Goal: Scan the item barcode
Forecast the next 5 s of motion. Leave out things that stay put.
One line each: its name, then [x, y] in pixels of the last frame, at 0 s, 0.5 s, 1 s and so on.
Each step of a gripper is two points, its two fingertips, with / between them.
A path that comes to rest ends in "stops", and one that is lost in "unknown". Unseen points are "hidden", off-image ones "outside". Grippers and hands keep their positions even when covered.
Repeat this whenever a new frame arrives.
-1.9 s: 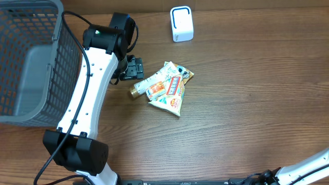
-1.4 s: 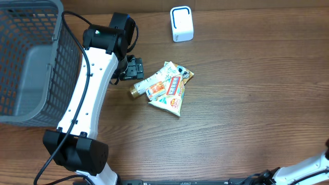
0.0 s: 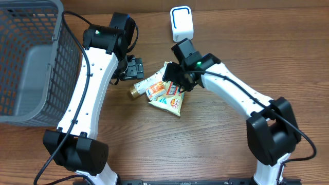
yellow snack bag: [173, 89] [195, 88] [217, 87] stops
white tube with gold cap: [154, 80] [154, 80] [154, 80] [154, 80] [154, 80] [154, 80] [158, 82] [163, 82] [170, 80] [177, 66] [188, 21]
small orange packet: [156, 91] [157, 91] [158, 92] [158, 92] [158, 92] [158, 92] [171, 107] [174, 109] [176, 110] [180, 112] [180, 112]
robot's left gripper: [106, 79]/[134, 76] [106, 79]/[134, 76] [106, 79]/[134, 76] [106, 79]/[134, 76] [106, 75]/[134, 71] [81, 83]/[105, 68] [82, 83]/[107, 68] [91, 81]/[116, 68] [98, 78]/[123, 67] stops
robot's right gripper: [164, 78]/[178, 84] [185, 90]/[198, 96] [204, 70]/[222, 80] [159, 66]/[175, 76] [146, 74]/[160, 83] [142, 74]/[154, 82] [156, 83]/[168, 90] [163, 86]/[170, 88] [167, 86]/[169, 87] [176, 72]/[179, 73] [189, 12]/[191, 13]

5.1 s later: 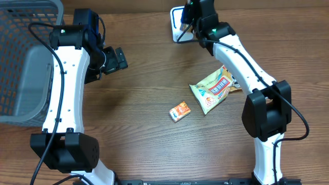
white tube with gold cap: [190, 12] [190, 21] [272, 22] hidden hidden hidden hidden hidden hidden hidden hidden
robot's right gripper: [190, 6]/[192, 6] [185, 21]/[187, 22] [239, 7]/[241, 8] outside outside outside outside outside [240, 56]/[257, 69] [209, 75]/[230, 86] [209, 73]/[229, 83]

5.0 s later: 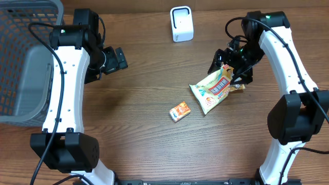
robot's left gripper: [98, 78]/[123, 67] [98, 78]/[123, 67] [98, 78]/[123, 67] [98, 78]/[123, 67] [98, 78]/[123, 67] [98, 76]/[123, 65] [124, 73]/[147, 65] [167, 82]/[190, 81] [180, 78]/[200, 76] [191, 90]/[210, 85] [205, 90]/[206, 89]
robot's right gripper: [209, 73]/[229, 83] [218, 65]/[241, 78] [220, 85]/[240, 99] [218, 92]/[227, 99] [221, 78]/[244, 88] [232, 61]/[259, 73] [250, 65]/[281, 74] [251, 65]/[283, 74] [251, 65]/[283, 74] [251, 64]/[283, 73] [252, 60]/[285, 69]

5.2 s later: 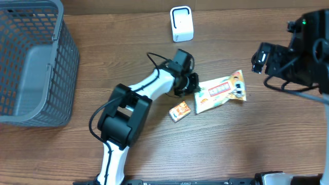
yellow snack bag: [220, 92] [191, 79] hidden [107, 135] stops
small orange packet: [180, 112] [172, 113] [172, 113] [172, 113] [172, 113] [172, 113] [172, 113] [172, 113] [172, 113] [171, 110] [171, 100]
robot's left gripper: [198, 89]/[198, 89] [160, 58]/[160, 58] [107, 55]/[107, 55] [143, 71]/[144, 71] [91, 49]/[114, 40] [91, 63]/[119, 52] [94, 68]/[121, 57] stops
robot's right gripper: [253, 60]/[286, 69] [240, 58]/[270, 66] [242, 58]/[271, 66] [241, 58]/[270, 66] [222, 61]/[249, 69] [183, 96]/[198, 103] [164, 114]/[178, 128] [174, 114]/[183, 127] [175, 113]/[182, 123] [176, 114]/[182, 122] [179, 114]/[179, 115]

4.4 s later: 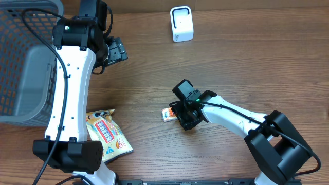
small orange packet: [172, 113] [171, 103] [170, 93] [174, 87] [175, 86] [186, 77] [207, 52] hidden hidden [206, 4] [295, 18]
robot's right gripper: [176, 114]/[183, 124] [178, 116]/[179, 117] [175, 95]/[175, 95] [178, 86]/[178, 86] [177, 81]/[177, 81] [195, 84]/[196, 84] [215, 36]/[215, 36] [202, 0]/[202, 0] [184, 16]/[184, 16] [201, 1]/[201, 1] [314, 34]/[314, 34]

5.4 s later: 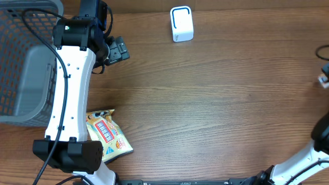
yellow snack bag: [107, 135] [107, 135] [107, 135] [107, 135] [107, 135] [107, 135] [108, 132] [112, 125] [138, 109] [159, 108] [159, 108]
small orange packet: [325, 80] [326, 89] [326, 90] hidden hidden hidden hidden hidden hidden hidden [326, 90]
robot's left gripper: [94, 66]/[121, 55] [94, 66]/[121, 55] [94, 66]/[121, 55] [106, 77]/[126, 68] [91, 96]/[120, 82] [98, 128]/[121, 114] [95, 133]/[114, 115] [108, 124]/[113, 119] [145, 105]/[148, 103] [167, 80]/[170, 80] [135, 117]/[146, 113]
robot's right gripper: outside [324, 71]/outside [273, 41]/[278, 62] [229, 44]/[239, 61] [228, 44]/[239, 60] [229, 43]/[241, 59] [232, 44]/[245, 59] [232, 44]/[246, 59] [232, 46]/[246, 62] [228, 60]/[242, 77] [207, 68]/[225, 79]

